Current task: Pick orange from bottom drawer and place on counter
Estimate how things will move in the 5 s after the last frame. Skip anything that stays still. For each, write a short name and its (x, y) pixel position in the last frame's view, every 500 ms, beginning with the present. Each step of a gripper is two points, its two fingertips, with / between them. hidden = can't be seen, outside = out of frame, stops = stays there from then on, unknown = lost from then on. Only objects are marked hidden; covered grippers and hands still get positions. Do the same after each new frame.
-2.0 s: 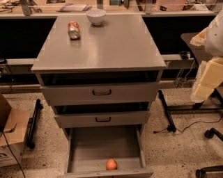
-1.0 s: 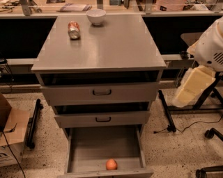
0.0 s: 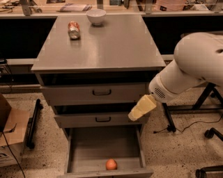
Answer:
robot gripper with yellow fingers: (131, 118)/(155, 85) (128, 120)/(153, 89) (121, 127)/(146, 101) (112, 142)/(136, 123) (109, 151)/(132, 137) (108, 155)/(131, 143) (105, 150)/(132, 143) (102, 148)/(128, 146) (101, 149)/(125, 152) (99, 157)/(123, 162) (99, 163)/(118, 167)

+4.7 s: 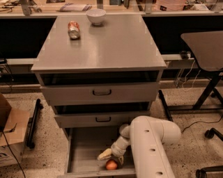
orange: (111, 165) (108, 166) (107, 165) (109, 160) (116, 146) (123, 135) (126, 132) (127, 131) (127, 131) (118, 103) (108, 79)
robot gripper with yellow fingers: (99, 159)/(122, 164) (100, 164)/(115, 168) (100, 166)/(113, 169) (102, 161)/(114, 164) (109, 148)/(120, 152) (115, 139)/(122, 135) (117, 138)/(125, 129) (117, 140)/(127, 129) (116, 139)/(128, 127) (108, 112)/(119, 100) (98, 88)/(109, 76)

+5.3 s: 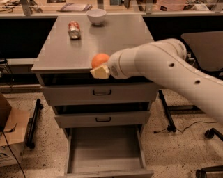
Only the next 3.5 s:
orange: (101, 63) (98, 55) (96, 47) (94, 43) (95, 46) (96, 44) (97, 41) (98, 40)
robot gripper with yellow fingers: (91, 72)/(102, 60) (89, 65)/(100, 52) (86, 57)/(97, 45) (85, 53)/(95, 41) (86, 55)/(96, 44) (88, 52)/(97, 42) (90, 49)/(98, 39) (90, 48)/(99, 38)

